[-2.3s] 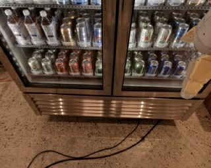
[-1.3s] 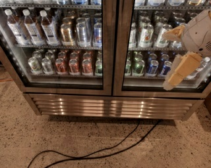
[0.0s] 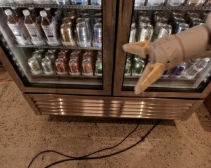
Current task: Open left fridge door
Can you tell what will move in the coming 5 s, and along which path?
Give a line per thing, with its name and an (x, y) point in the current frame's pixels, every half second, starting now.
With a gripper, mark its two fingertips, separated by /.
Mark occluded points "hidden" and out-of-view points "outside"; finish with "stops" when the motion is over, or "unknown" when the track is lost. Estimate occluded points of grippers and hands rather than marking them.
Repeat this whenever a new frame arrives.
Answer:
steel-framed glass fridge door: (59, 45) (59, 45) (59, 45) (59, 45) (59, 45) (59, 45) (64, 45) (71, 45) (58, 50) (57, 54) (56, 59)
robot gripper: (124, 48)/(137, 92) (98, 44)/(120, 91) (88, 42)/(113, 89) (90, 41)/(113, 88) (105, 44)/(113, 88) (125, 38)/(122, 85) (131, 36)/(125, 84) (129, 35)/(124, 84) stops

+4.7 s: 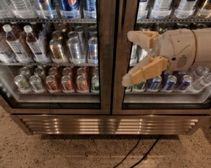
steel-framed glass fridge door: (57, 56) (55, 60) (53, 64) (53, 64) (53, 64) (53, 64) (53, 64) (59, 65) (61, 65) (61, 65) (60, 64)
robot gripper: (128, 35)/(124, 84) (128, 35)/(124, 84) (128, 36)/(124, 83) (129, 35)/(123, 83) (127, 36)/(119, 86) (124, 38)/(114, 91) (105, 33)/(92, 82) (106, 34)/(93, 82) (105, 34)/(89, 74) (104, 35)/(91, 59) (100, 39)/(91, 54)

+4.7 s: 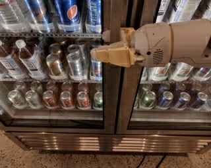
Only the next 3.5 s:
steel-framed glass fridge door: (61, 65) (59, 63) (58, 61) (53, 60) (49, 61) (46, 63) (43, 65) (40, 69)
robot gripper: (103, 36)/(92, 54) (99, 41)/(91, 54) (94, 46)/(91, 53) (91, 49)/(91, 52) stops

